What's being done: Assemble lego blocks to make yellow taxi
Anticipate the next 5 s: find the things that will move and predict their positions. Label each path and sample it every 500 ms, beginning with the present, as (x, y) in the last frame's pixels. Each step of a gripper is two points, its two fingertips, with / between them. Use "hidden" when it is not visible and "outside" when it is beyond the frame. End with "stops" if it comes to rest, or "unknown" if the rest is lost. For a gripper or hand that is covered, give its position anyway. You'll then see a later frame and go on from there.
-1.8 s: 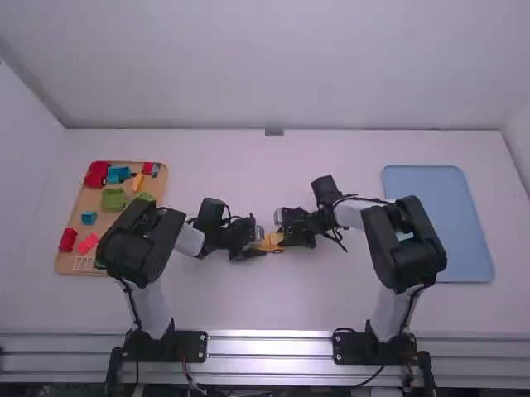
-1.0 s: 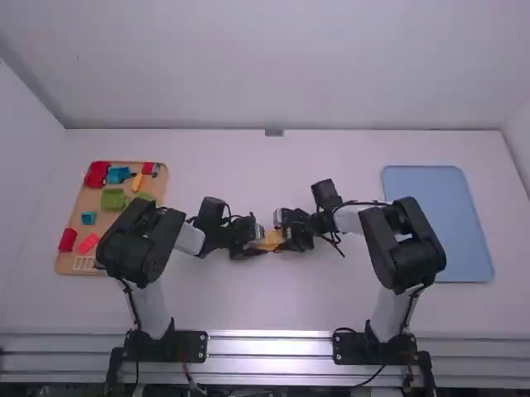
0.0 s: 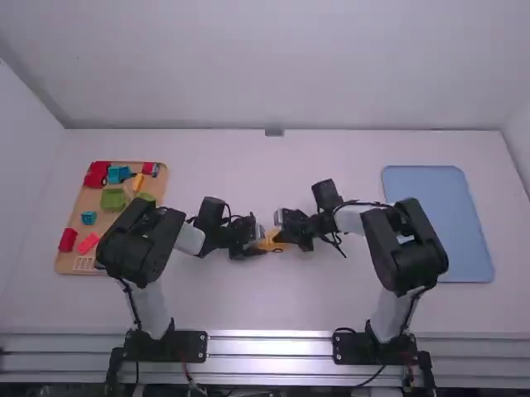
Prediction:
robot's left gripper: (264, 233)/(266, 251) (264, 233)/(266, 251) (264, 233)/(266, 251) (264, 233)/(266, 251) (264, 233)/(266, 251) (267, 225)/(268, 243) (264, 216)/(266, 246) (223, 192)/(238, 221) (161, 175)/(196, 191) (99, 165)/(143, 161) (102, 150)/(143, 148)
robot's right gripper: (275, 239)/(275, 239) (273, 237)/(273, 237) (271, 236)/(271, 236) (273, 237)/(273, 237) (272, 236)/(272, 236) (281, 217)/(286, 187) (277, 216)/(284, 183) (271, 198)/(274, 162) (257, 190)/(261, 158) (260, 187)/(266, 155) (260, 187)/(266, 155)

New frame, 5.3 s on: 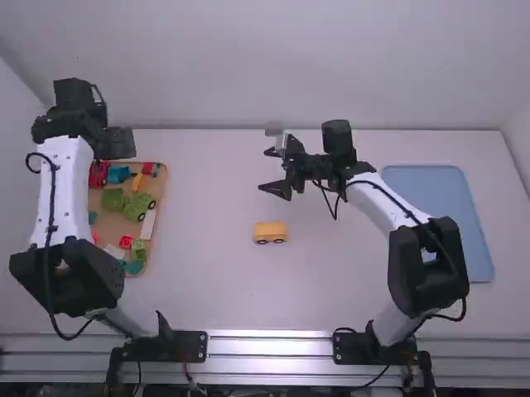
yellow roof block: (137, 182) (137, 182) (137, 182) (137, 182) (137, 182) hidden hidden hidden hidden (205, 170) hidden
robot's left gripper: (86, 153)/(127, 149) (90, 174)/(121, 169) (110, 175)/(137, 174) (122, 181)/(142, 180) (128, 183)/(144, 183) (134, 189)/(144, 189) (138, 184)/(143, 184) (138, 185)/(144, 184) (133, 161)/(139, 161) (211, 169)/(216, 174) (228, 172)/(233, 178)
robot's right gripper: (260, 186)/(265, 153) (260, 186)/(265, 154) (260, 186)/(266, 154) (257, 187)/(263, 156) (258, 188)/(264, 156) (258, 187)/(264, 156) (258, 188)/(264, 157) (258, 188)/(263, 157) (257, 180)/(266, 150) (258, 169)/(271, 148) (260, 176)/(264, 166)

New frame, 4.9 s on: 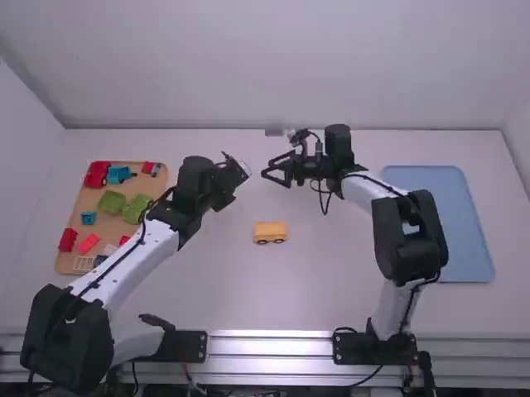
yellow roof block: hidden hidden hidden hidden hidden (260, 183) (261, 191) (257, 198) stops
robot's left gripper: (226, 171)/(231, 177) (235, 178)/(239, 184) (243, 181)/(247, 187) (240, 177)/(248, 188) (235, 172)/(257, 200) (244, 175)/(258, 204) (248, 186)/(259, 212) (252, 193)/(259, 216) (251, 196)/(257, 214) (252, 198)/(256, 212) (252, 199)/(255, 208)
robot's right gripper: (262, 173)/(268, 163) (255, 181)/(257, 172) (250, 181)/(253, 174) (251, 179)/(252, 175) (255, 178)/(256, 172) (263, 183)/(262, 175) (260, 190)/(258, 182) (258, 200)/(257, 192) stops

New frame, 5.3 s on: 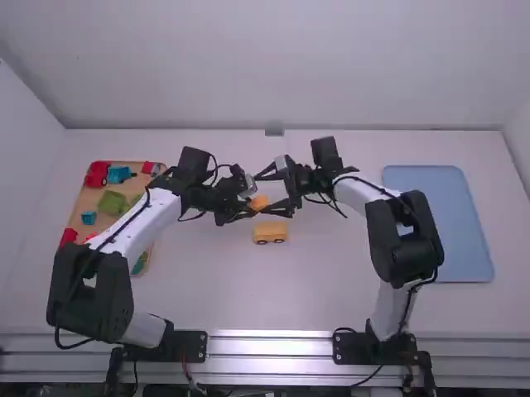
yellow roof block: (258, 203) (244, 221) (234, 233) (232, 235) (231, 234) (231, 234) (231, 234) (232, 232) (233, 227) (235, 221) (243, 221)
robot's left gripper: (253, 204)/(255, 213) (234, 222)/(236, 232) (230, 232)/(231, 241) (228, 230)/(228, 243) (234, 216)/(237, 246) (228, 215)/(233, 245) (230, 223)/(234, 252) (231, 228)/(233, 243) (231, 232)/(232, 240) (233, 219)/(233, 228) (241, 218)/(242, 227)
robot's right gripper: (262, 210)/(255, 179) (268, 184)/(283, 160) (272, 188)/(301, 164) (285, 187)/(317, 167) (283, 186)/(315, 166) (283, 188)/(315, 166) (279, 192)/(308, 167) (278, 192)/(307, 166) (279, 191)/(309, 166) (284, 223)/(296, 192) (280, 246)/(280, 214)

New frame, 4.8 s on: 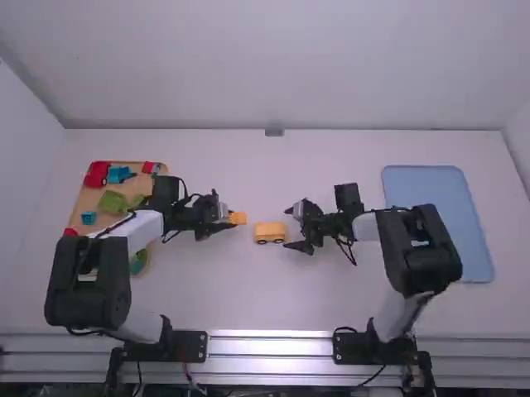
yellow roof block: (236, 218) (252, 224) (262, 227) (266, 225) (268, 226) (269, 226) (271, 227) (272, 227) (271, 227) (268, 227) (267, 220)
robot's left gripper: (234, 215)/(235, 225) (252, 218)/(252, 228) (262, 222)/(262, 231) (265, 222)/(266, 231) (269, 224)/(270, 233) (269, 224)/(270, 233) (272, 225)/(272, 234) (272, 224)/(273, 233) (272, 224)/(273, 232) (263, 214)/(265, 231) (225, 183)/(237, 211)
robot's right gripper: (284, 243)/(285, 212) (275, 246)/(275, 215) (271, 243)/(272, 215) (270, 239)/(270, 223) (270, 240)/(270, 223) (270, 240)/(270, 223) (271, 240)/(271, 223) (271, 239)/(271, 223) (271, 239)/(271, 222) (268, 239)/(268, 222) (267, 235)/(268, 218)

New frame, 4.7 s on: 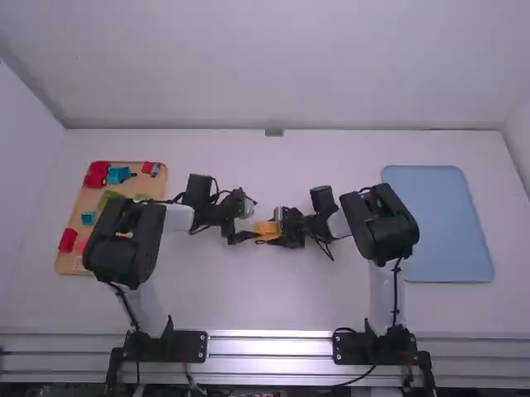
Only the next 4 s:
yellow wheeled car base: (268, 233) (287, 215) (372, 185) (442, 207) (431, 213) (430, 217) hidden hidden (430, 217)
small yellow brick: (277, 228) (296, 212) (362, 179) hidden hidden hidden hidden hidden (433, 222)
yellow roof block: (266, 227) (285, 209) (372, 179) (443, 200) (434, 206) hidden hidden hidden (431, 212)
robot's left gripper: (257, 204)/(260, 235) (197, 179)/(219, 196) (181, 182)/(208, 189) (175, 185)/(204, 186) (174, 191)/(202, 190) (169, 184)/(201, 186) (161, 168)/(196, 170) (154, 168)/(183, 170) (153, 177)/(170, 177)
robot's right gripper: (268, 240)/(268, 223) (277, 221)/(280, 205) (371, 188)/(390, 184) (432, 210)/(452, 218) (416, 205)/(449, 212) (404, 194)/(442, 197) (363, 176)/(402, 168) (373, 176)/(403, 175) (381, 194)/(398, 194)

